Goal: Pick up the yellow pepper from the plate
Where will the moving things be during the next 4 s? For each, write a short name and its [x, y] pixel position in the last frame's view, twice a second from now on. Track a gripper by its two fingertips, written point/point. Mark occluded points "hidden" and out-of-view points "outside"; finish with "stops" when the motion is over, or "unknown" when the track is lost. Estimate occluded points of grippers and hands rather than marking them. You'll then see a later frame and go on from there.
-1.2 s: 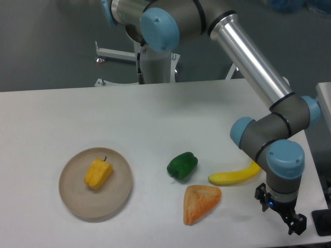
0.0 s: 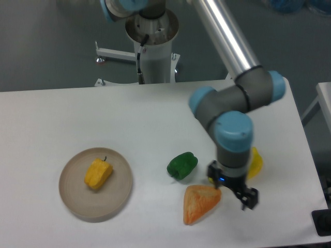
yellow pepper: [98, 174] [98, 174] [98, 174] [98, 174] [98, 174] [97, 174] [96, 174] [106, 175] [146, 175]
gripper: [245, 206]/[220, 187] [191, 185]/[164, 172] [145, 174]/[118, 163] [117, 169]/[92, 157] [110, 170]/[87, 158] [109, 170]/[87, 158] [105, 170]/[91, 163] [108, 171]/[95, 164] [158, 172]/[145, 163]

